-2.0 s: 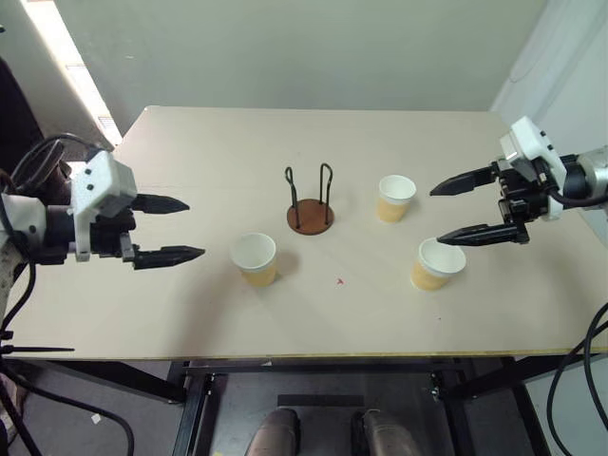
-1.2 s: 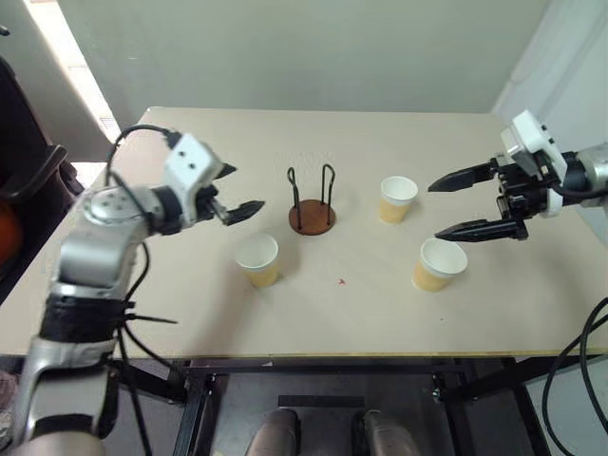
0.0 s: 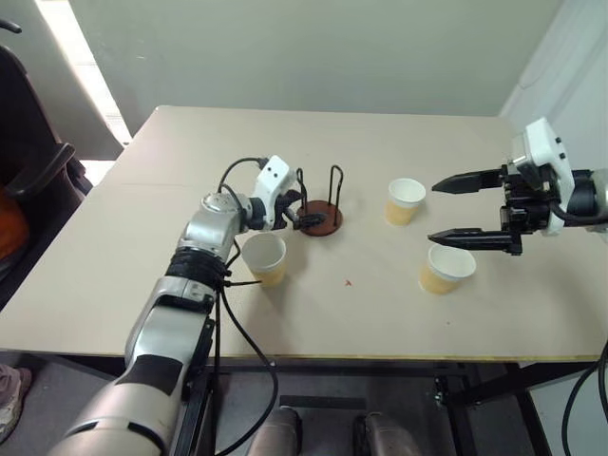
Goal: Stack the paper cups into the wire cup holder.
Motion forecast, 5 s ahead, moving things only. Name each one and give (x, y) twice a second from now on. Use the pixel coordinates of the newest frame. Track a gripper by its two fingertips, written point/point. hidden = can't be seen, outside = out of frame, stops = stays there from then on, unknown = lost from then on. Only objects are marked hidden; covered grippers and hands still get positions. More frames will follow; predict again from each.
wire cup holder with wooden base: (320, 204) (323, 205) (333, 214) (346, 245) (350, 275) (350, 283) (347, 284) (345, 284) (342, 285) stops
yellow paper cup: (447, 268) (453, 271) (453, 271) (453, 270) (450, 269) (449, 269) (449, 269) (429, 261) (395, 248) (361, 234) (352, 243)
left gripper: (306, 195)/(327, 218) (311, 198)/(312, 202) (322, 204)/(323, 207) (340, 232)/(340, 236) (341, 272)/(341, 278) (337, 290)/(337, 312) (315, 283)/(320, 321) (290, 270)/(297, 312) (270, 250)/(279, 294) (249, 231)/(261, 275) (257, 220)/(271, 261)
right gripper: (431, 188)/(427, 237) (431, 194)/(427, 241) (432, 196)/(429, 244) (436, 220)/(438, 269) (434, 229)/(440, 280) (429, 243)/(435, 293) (440, 251)/(444, 295) (425, 252)/(425, 290) (399, 242)/(393, 274) (373, 232)/(361, 257) (373, 223)/(361, 247)

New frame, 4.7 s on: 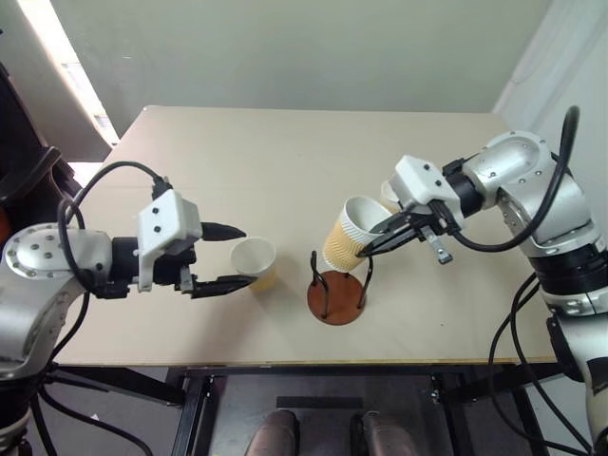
yellow paper cup: (354, 234) (350, 250) (346, 266) (343, 278) stops
yellow paper cup: (398, 199) (398, 199) (399, 199) (399, 199) (382, 214) (365, 229) (352, 239) (346, 255) (341, 268) stops
yellow paper cup: (256, 264) (256, 264) (256, 264) (256, 264) (257, 263) (258, 261) (258, 260) (258, 260) (257, 260) (291, 230) (326, 200)
left gripper: (247, 235)/(258, 278) (264, 210)/(279, 250) (282, 186)/(300, 221) (292, 167)/(313, 199) (288, 181)/(305, 216) (283, 195)/(298, 232) (277, 208)/(291, 247) (268, 226)/(275, 265) (264, 246)/(266, 283) (290, 224)/(295, 252) (317, 201)/(324, 221)
right gripper: (369, 232)/(355, 256) (377, 218)/(365, 242) (385, 204)/(374, 228) (391, 194)/(383, 217) (379, 212)/(371, 232) (366, 230)/(360, 246) (356, 244)/(352, 258) (344, 226)/(350, 260) (334, 208)/(347, 258) (373, 205)/(385, 256) (411, 202)/(423, 253)

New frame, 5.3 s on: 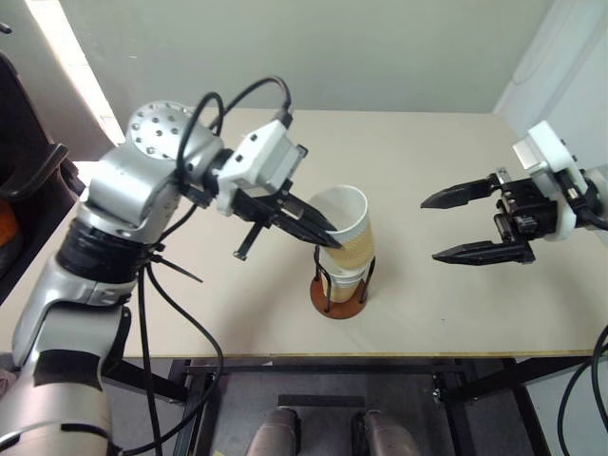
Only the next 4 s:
yellow paper cup: (343, 227) (345, 236) (346, 244) (354, 264) (349, 263) (346, 261) stops
left gripper: (337, 230)/(342, 246) (343, 239)/(345, 253) (345, 242)/(343, 260) (335, 238)/(320, 273) (213, 234)/(228, 261) (127, 231)/(158, 245) (124, 220)/(158, 231) (128, 221)/(162, 232) (133, 223)/(166, 235)
right gripper: (421, 205)/(431, 256) (431, 208)/(437, 260) (435, 196)/(437, 245) (434, 199)/(435, 246) (432, 199)/(424, 232) (457, 183)/(438, 205) (462, 177)/(439, 196) (458, 171)/(435, 188) (456, 168)/(432, 185)

